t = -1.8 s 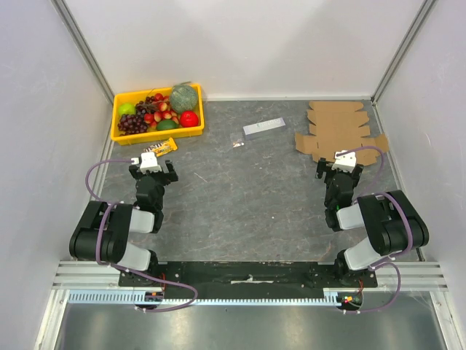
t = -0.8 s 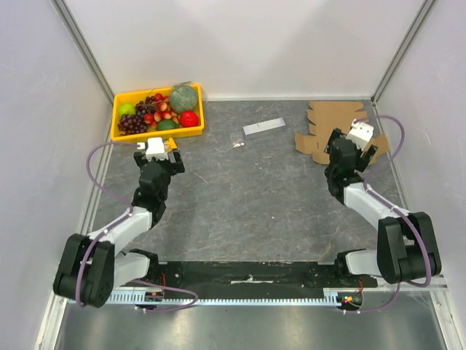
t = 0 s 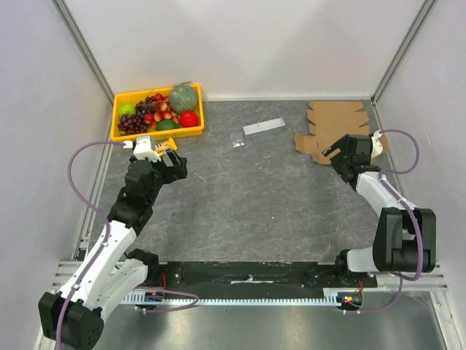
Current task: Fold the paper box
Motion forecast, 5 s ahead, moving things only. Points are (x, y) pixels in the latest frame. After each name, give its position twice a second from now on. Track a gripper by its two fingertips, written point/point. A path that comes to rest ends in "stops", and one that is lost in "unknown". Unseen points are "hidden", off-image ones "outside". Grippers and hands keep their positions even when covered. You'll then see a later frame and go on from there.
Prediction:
brown cardboard box blank: (339, 133) (339, 133) (339, 133) (339, 133) (339, 133) (339, 133) (339, 133) (339, 133) (339, 137) (328, 146) (313, 157)
robot's left gripper: (161, 163)/(184, 158) (164, 165)/(186, 161) (166, 165)/(187, 162) (167, 165)/(188, 162) (169, 165)/(189, 163) (169, 165)/(189, 163) (170, 165)/(190, 163) (170, 165)/(191, 163) (175, 166)/(194, 165) (178, 167)/(197, 166) (186, 167)/(204, 167)
robot's right gripper: (326, 152)/(339, 169) (318, 160)/(325, 178) (316, 155)/(318, 172) (312, 155)/(311, 168) (314, 153)/(312, 165) (317, 156)/(314, 165) (316, 158)/(315, 164) (319, 162)/(319, 162) (321, 165)/(321, 165) (331, 169)/(331, 169) (343, 160)/(343, 160)

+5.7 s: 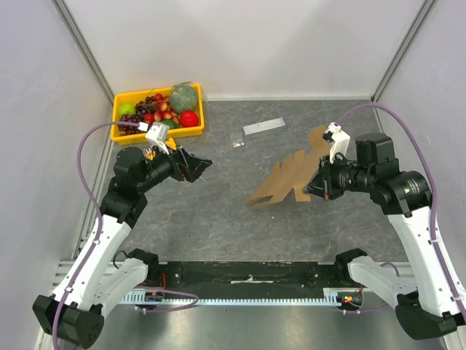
brown cardboard box blank: (293, 172) (261, 179) (246, 203) (243, 217) (244, 217) (243, 218) (243, 218) (243, 218) (243, 222) (254, 218) (257, 216)
robot's left gripper: (195, 155)/(210, 161) (199, 157)/(213, 164) (203, 154)/(216, 165) (221, 157)/(226, 175) (231, 145)/(232, 165) (248, 157)/(246, 175) (251, 160)/(250, 175) (254, 169)/(253, 177) (254, 171)/(254, 171) (251, 172)/(251, 172) (250, 174)/(250, 174)
robot's right gripper: (304, 189)/(304, 189) (279, 193)/(279, 193) (270, 219)/(270, 219) (273, 231)/(273, 231) (274, 233)/(274, 233) (271, 233)/(271, 233) (271, 233)/(271, 233) (271, 233)/(271, 233) (271, 231)/(273, 220) (267, 199)/(283, 179) (271, 191)/(285, 174)

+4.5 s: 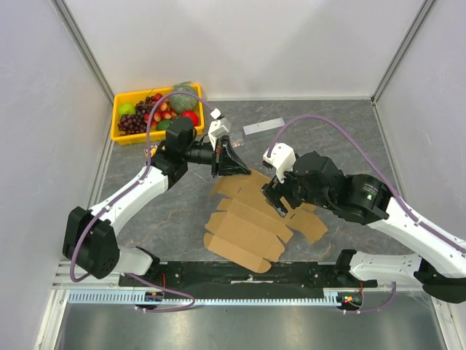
brown cardboard box blank: (256, 218) (257, 216) (255, 214) (257, 210) (258, 206) (262, 205) (257, 210) (256, 212) stops
robot's left gripper: (251, 172)/(251, 172) (250, 174)/(250, 174) (249, 171)/(249, 171) (248, 169)/(248, 169) (242, 154)/(245, 159) (234, 153)/(238, 156) (241, 157)/(241, 157) (248, 161)/(248, 161) (251, 169)/(251, 169) (255, 176)/(255, 176) (257, 181)/(257, 181)
robot's right gripper: (267, 199)/(283, 178) (271, 191)/(284, 174) (270, 194)/(275, 185) (271, 191)/(271, 191) (277, 183)/(277, 183) (287, 184)/(287, 184) (278, 191)/(278, 191) (276, 193)/(276, 193) stops

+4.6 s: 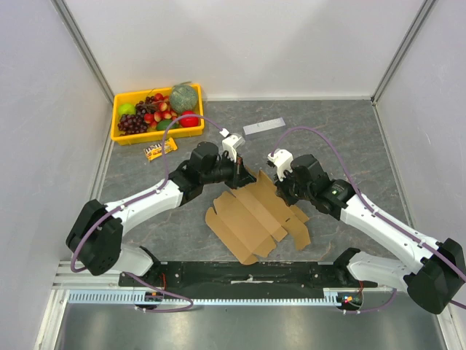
brown cardboard box blank: (256, 214) (255, 216) (254, 217) (254, 218) (254, 218) (254, 219) (255, 219) (257, 217) (262, 213) (269, 210) (274, 211)
robot's left gripper: (256, 179)/(256, 179) (258, 181)/(258, 181) (249, 178)/(249, 178) (230, 181)/(230, 181) (231, 188)/(231, 188) (237, 194)/(237, 194) (245, 206)/(245, 206) (243, 202)/(243, 202) (220, 169)/(223, 170) (212, 168)/(215, 168) (218, 168)/(220, 168)
robot's right gripper: (277, 193)/(277, 193) (275, 195)/(275, 195) (276, 196)/(276, 196) (276, 197)/(276, 197) (276, 197)/(276, 197) (276, 198)/(276, 198) (277, 198)/(277, 198) (279, 196)/(279, 196) (282, 188)/(282, 188) (284, 185)/(284, 185) (285, 184)/(285, 184)

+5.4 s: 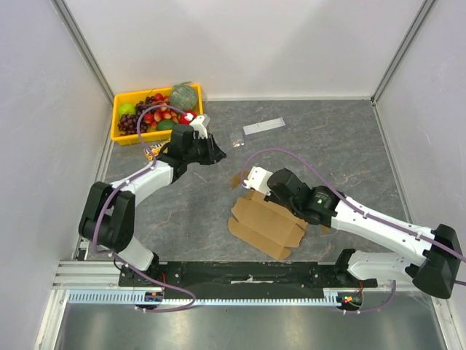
brown cardboard box blank: (273, 214) (272, 214) (271, 215) (271, 220) (270, 227) (270, 228) (269, 229) (265, 230) (264, 230) (268, 233) (273, 235)
robot's left gripper: (223, 156)/(226, 156) (234, 167)/(241, 169) (235, 178)/(241, 181) (237, 188)/(243, 191) (238, 189)/(243, 193) (240, 197)/(243, 202) (241, 199)/(245, 203) (241, 201)/(245, 206) (240, 201)/(244, 207) (236, 195)/(240, 201) (230, 184)/(235, 188)
robot's right gripper: (282, 187)/(282, 187) (281, 188)/(281, 188) (280, 189)/(280, 189) (280, 191)/(280, 191) (282, 196)/(282, 196) (283, 195)/(283, 195) (280, 197)/(280, 197) (277, 200)/(277, 200) (276, 200)/(276, 200) (278, 201)/(278, 201) (282, 203)/(282, 203)

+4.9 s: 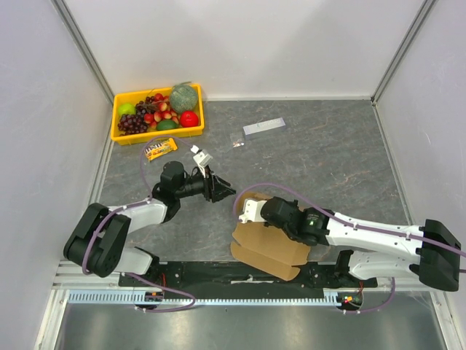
brown cardboard box blank: (273, 236) (275, 234) (272, 228) (271, 222) (271, 221) (273, 224) (278, 225) (278, 217) stops
robot's left gripper: (230, 185)/(235, 191) (234, 185)/(239, 189) (238, 190)/(242, 195) (238, 193)/(242, 198) (232, 188)/(236, 192) (232, 186)/(237, 190) (233, 187)/(238, 191) (235, 188)/(239, 192) (237, 187)/(241, 193) (240, 190)/(243, 197) (242, 193)/(246, 200)
robot's right gripper: (282, 203)/(282, 203) (281, 202)/(281, 202) (274, 197)/(274, 197) (274, 191)/(274, 191) (272, 192)/(272, 192) (275, 195)/(275, 195) (280, 194)/(280, 194) (277, 187)/(277, 187) (276, 188)/(276, 188) stops

